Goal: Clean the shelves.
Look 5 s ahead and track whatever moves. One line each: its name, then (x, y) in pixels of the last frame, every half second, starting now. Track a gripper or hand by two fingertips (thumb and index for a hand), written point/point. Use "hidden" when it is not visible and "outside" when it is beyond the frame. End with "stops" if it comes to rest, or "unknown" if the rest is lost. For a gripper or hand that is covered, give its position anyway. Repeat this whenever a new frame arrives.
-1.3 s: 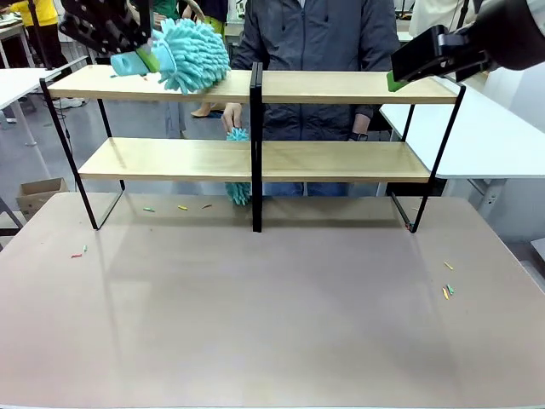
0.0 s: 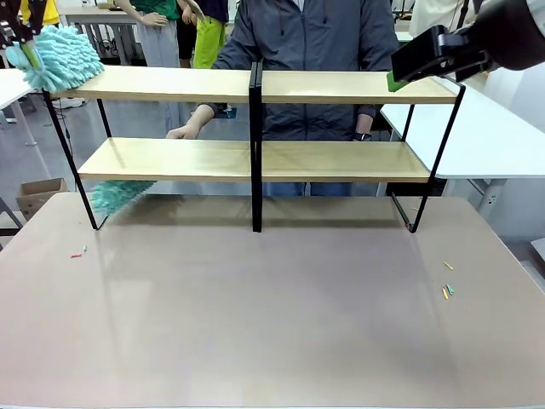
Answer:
turquoise microfiber duster: (55, 58) (61, 51) (75, 19) (36, 1) hidden hidden hidden hidden (85, 193) (90, 231) (132, 220)
turquoise microfiber duster: (148, 170) (186, 176) (164, 176) (149, 171) hidden hidden hidden hidden hidden (266, 190) (269, 189)
hand on the left: (179, 140)/(168, 142) (204, 142)/(192, 143) (188, 140)/(176, 142) (177, 140)/(164, 141) (210, 154)/(200, 156) (228, 176)/(222, 180) (239, 189)/(236, 195) (240, 189)/(237, 195) (249, 187)/(248, 193) outside outside
robot's left gripper: (36, 60)/(27, 62) (50, 52)/(41, 54) (51, 20)/(44, 23) outside outside outside outside outside outside outside (43, 208)/(47, 205)
robot's right gripper: (453, 78)/(392, 82) (453, 78)/(392, 82) (453, 78)/(392, 82) (454, 78)/(392, 82) (454, 78)/(392, 82) (454, 78)/(392, 82) (454, 78)/(392, 82) (449, 107)/(397, 112) (538, 195)/(523, 170) outside/(532, 187) (488, 268)/(476, 226)

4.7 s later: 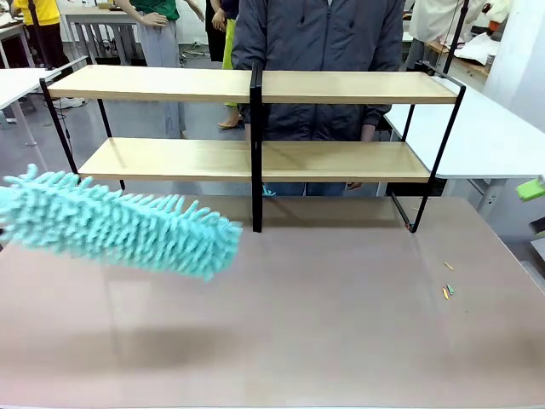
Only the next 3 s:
turquoise microfiber duster: (95, 220) (157, 220) (152, 227) (150, 266) (149, 278) stops
robot's left gripper: outside (76, 221)/(79, 217) (77, 224)/(80, 221) (49, 224)/(71, 207) outside/(32, 191) outside/(32, 135) outside/(15, 130)
robot's right gripper: (535, 229)/(519, 196) (479, 274)/(466, 231) (482, 271)/(469, 228) (483, 271)/(470, 228) (496, 244)/(498, 189) (534, 217)/outside (532, 220)/outside

